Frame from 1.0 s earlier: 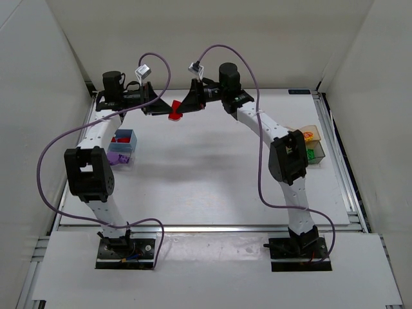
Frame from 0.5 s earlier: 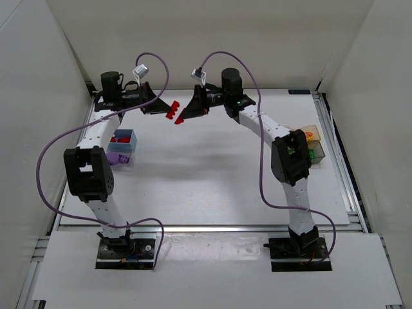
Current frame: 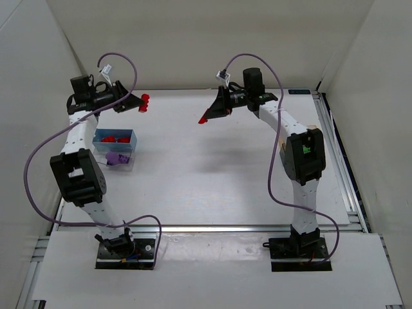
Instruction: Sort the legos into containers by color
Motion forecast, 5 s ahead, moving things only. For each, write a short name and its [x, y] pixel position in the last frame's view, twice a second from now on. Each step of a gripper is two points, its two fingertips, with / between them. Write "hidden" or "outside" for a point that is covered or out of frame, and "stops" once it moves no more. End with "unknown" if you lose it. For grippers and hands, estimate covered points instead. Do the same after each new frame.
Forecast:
red studded lego brick: [144, 103] [116, 121] [112, 134] [114, 135] [119, 137] stops
red curved lego piece: [203, 118] [202, 117] [201, 117] [201, 117] [201, 117] [192, 118] [158, 124] [133, 136] [128, 136] [126, 137] [122, 138]
robot's left gripper: [142, 103]/[145, 102] [111, 122]/[119, 120] [109, 134]/[116, 130] [109, 134]/[114, 129] [107, 138]/[117, 128] [112, 114]/[127, 102] [98, 86]/[114, 80] [97, 91]/[115, 86] [98, 94]/[116, 88] stops
robot's right gripper: [203, 117]/[203, 117] [202, 116]/[203, 116] [201, 116]/[202, 116] [201, 116]/[202, 115] [200, 116]/[202, 115] [194, 117]/[195, 115] [156, 125]/[159, 123] [128, 139]/[132, 135] [127, 130]/[131, 126] [125, 129]/[129, 125] [119, 134]/[131, 122]

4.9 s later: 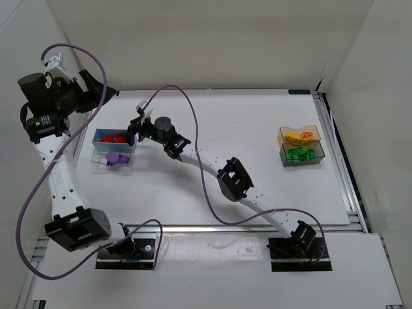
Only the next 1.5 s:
robot's left gripper: [97, 96]/[114, 89] [101, 98]/[118, 91] [147, 106]/[164, 103] [158, 132]/[177, 132]
robot's right gripper: [119, 134]/[131, 122] [130, 137]/[142, 125] [218, 80]/[235, 70] [252, 135]/[267, 129]

